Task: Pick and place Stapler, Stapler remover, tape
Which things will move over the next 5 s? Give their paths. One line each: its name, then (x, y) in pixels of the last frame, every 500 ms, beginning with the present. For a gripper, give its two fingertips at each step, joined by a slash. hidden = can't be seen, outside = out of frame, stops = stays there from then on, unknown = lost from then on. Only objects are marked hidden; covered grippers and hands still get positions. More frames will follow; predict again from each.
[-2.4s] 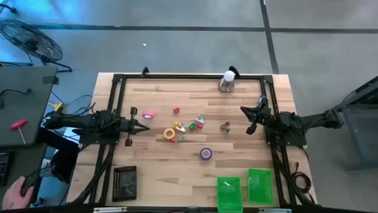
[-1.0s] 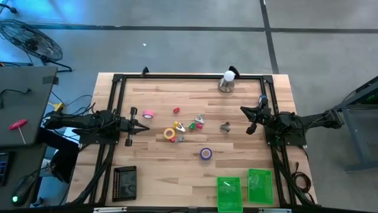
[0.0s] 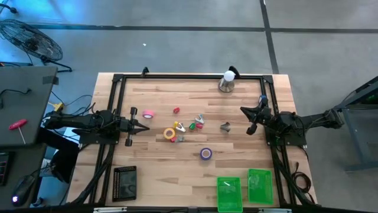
robot's left gripper: (150, 129)/(150, 129) (150, 129)/(150, 129) (150, 129)/(150, 129) (150, 129)/(150, 129) (150, 129)/(150, 129) (150, 129)/(150, 129) (150, 129)/(150, 129) (150, 126)/(150, 126) (150, 122)/(150, 125) stops
robot's right gripper: (240, 108)/(240, 108) (241, 109)/(242, 108) (238, 113)/(240, 106) (224, 108)/(227, 101) (223, 117)/(226, 110) (218, 122)/(221, 116) (216, 121)/(218, 115) (217, 123)/(219, 116) (219, 121)/(220, 112) (222, 130)/(222, 121) (224, 131)/(223, 122)

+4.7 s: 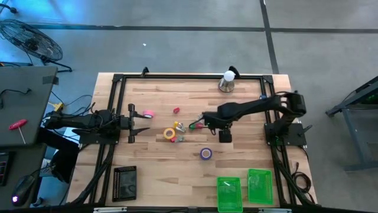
robot's right gripper: (223, 132)/(223, 123) (224, 130)/(224, 122) (224, 131)/(224, 122) (227, 133)/(226, 125) (225, 129)/(224, 127) (209, 125)/(209, 122) (206, 145)/(206, 142) (230, 165)/(232, 162) (248, 179)/(251, 177) (252, 190)/(255, 189) (256, 188)/(259, 187)

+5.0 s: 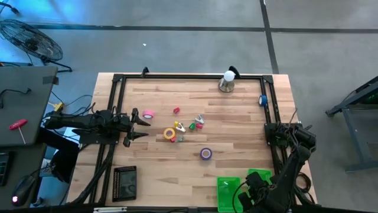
green plastic basket: (260, 186) (260, 186) (260, 186) (260, 186) (259, 186) (258, 186) (256, 186) (255, 185) stops
robot's right gripper: (256, 188)/(259, 187) (257, 190)/(260, 188) (256, 189)/(261, 186) (257, 185)/(263, 183) (257, 183)/(262, 180) (254, 182)/(259, 180) (254, 182)/(259, 179) (249, 182)/(253, 179) (245, 180)/(250, 177) (248, 179)/(253, 177) (250, 181)/(258, 178)

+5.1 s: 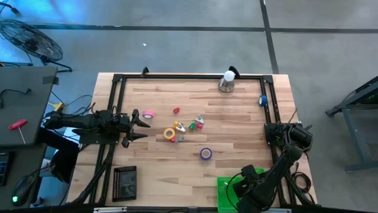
robot's left gripper: (150, 128)/(148, 136) (150, 128)/(148, 136) (150, 128)/(148, 136) (149, 131)/(146, 139) (149, 131)/(146, 139) (149, 131)/(146, 139) (150, 125)/(148, 134) (150, 123)/(149, 131) (146, 113)/(149, 121) (144, 110)/(148, 117) (144, 107)/(148, 114)
robot's right gripper: (249, 181)/(258, 177) (240, 174)/(251, 168) (216, 149)/(226, 140) (202, 128)/(212, 119) (197, 121)/(205, 111) (197, 121)/(204, 110) (196, 121)/(202, 110) (196, 115)/(201, 104) (198, 120)/(203, 109) (195, 123)/(199, 112) (194, 124)/(198, 113)

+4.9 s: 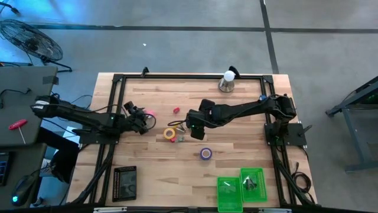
pink tape roll: (149, 114) (146, 109) (150, 117) (145, 136) (132, 164) (126, 179) stops
robot's left gripper: (145, 108)/(148, 115) (145, 106)/(146, 107) (156, 109)/(157, 110) (144, 134)/(144, 135) (128, 164)/(128, 166) (123, 174)/(125, 177) (124, 168)/(127, 176) (138, 152)/(142, 161) (160, 131)/(164, 139) (173, 132)/(176, 140) (172, 138)/(174, 147)
robot's right gripper: (195, 124)/(198, 113) (193, 127)/(196, 115) (194, 130)/(197, 118) (198, 134)/(203, 123) (198, 141)/(204, 130) (196, 153)/(202, 141) (198, 159)/(203, 146) (198, 157)/(203, 144) (200, 162)/(205, 149) (206, 168)/(210, 155) (209, 167)/(214, 154)

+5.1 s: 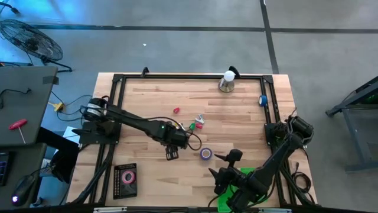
white staple remover: (180, 127) (180, 127) (180, 127) (185, 132) (190, 137) (194, 142) stops
robot's left gripper: (172, 138)/(174, 147) (176, 134)/(178, 142) (178, 136)/(181, 143) (178, 133)/(182, 142) (180, 136)/(181, 146) (174, 136)/(175, 146) (174, 134)/(175, 144) (173, 135)/(175, 144) (174, 132)/(176, 142) (173, 135)/(175, 141) (173, 138)/(174, 140)

